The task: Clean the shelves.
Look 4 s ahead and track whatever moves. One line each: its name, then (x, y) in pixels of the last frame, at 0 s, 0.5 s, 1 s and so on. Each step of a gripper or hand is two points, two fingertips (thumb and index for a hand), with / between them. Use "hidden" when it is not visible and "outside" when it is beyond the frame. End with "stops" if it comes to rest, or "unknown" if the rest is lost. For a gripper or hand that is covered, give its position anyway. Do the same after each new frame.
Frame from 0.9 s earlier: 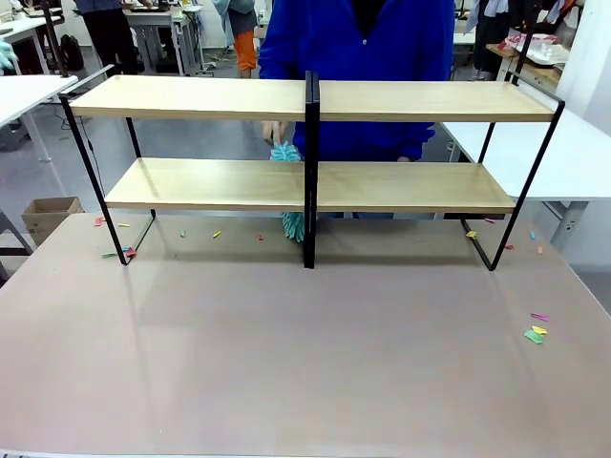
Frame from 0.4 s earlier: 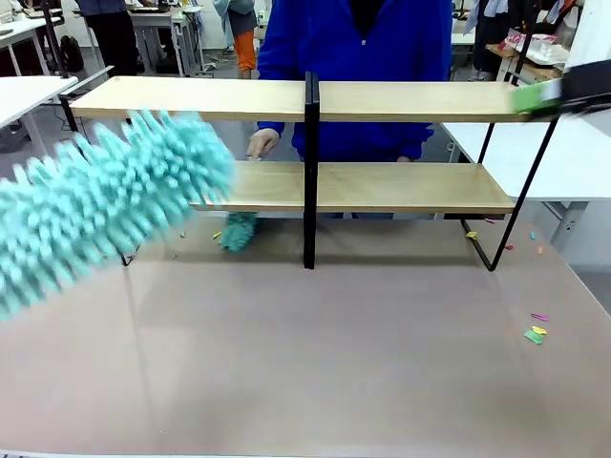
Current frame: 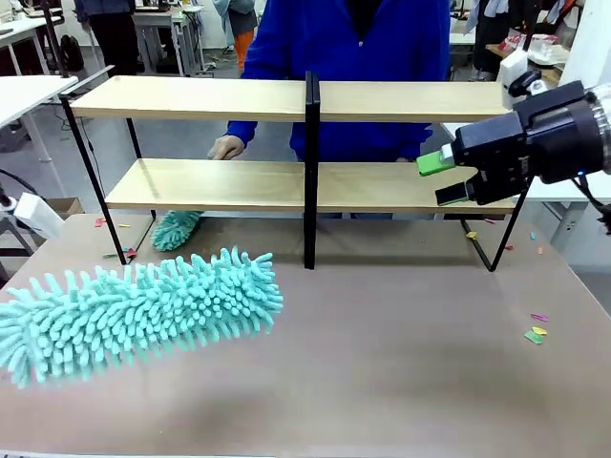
turquoise microfiber duster: (84, 325) (91, 334) (136, 303) (150, 295) (159, 308) (174, 338) stops
turquoise microfiber duster: (193, 202) (164, 201) (211, 190) (258, 175) hidden hidden hidden hidden hidden
red and blue paper scraps: (128, 252) (112, 254) stops
hand on the left: (217, 159)/(208, 161) (199, 159)/(190, 160) (225, 157)/(217, 160) (258, 154)/(247, 160) outside outside outside outside outside
hand on the right: (397, 167)/(402, 177) (394, 169)/(399, 179) outside outside outside (396, 212)/(402, 219) outside outside outside
robot's left gripper: outside outside (36, 329)/(40, 329) (57, 315)/(59, 315) (67, 305)/(73, 304) (56, 265)/(55, 263) (16, 233)/(23, 259) outside outside
robot's right gripper: (432, 198)/(416, 165) (443, 250)/(422, 216) (518, 262)/(504, 212) (508, 265)/(492, 217) stops

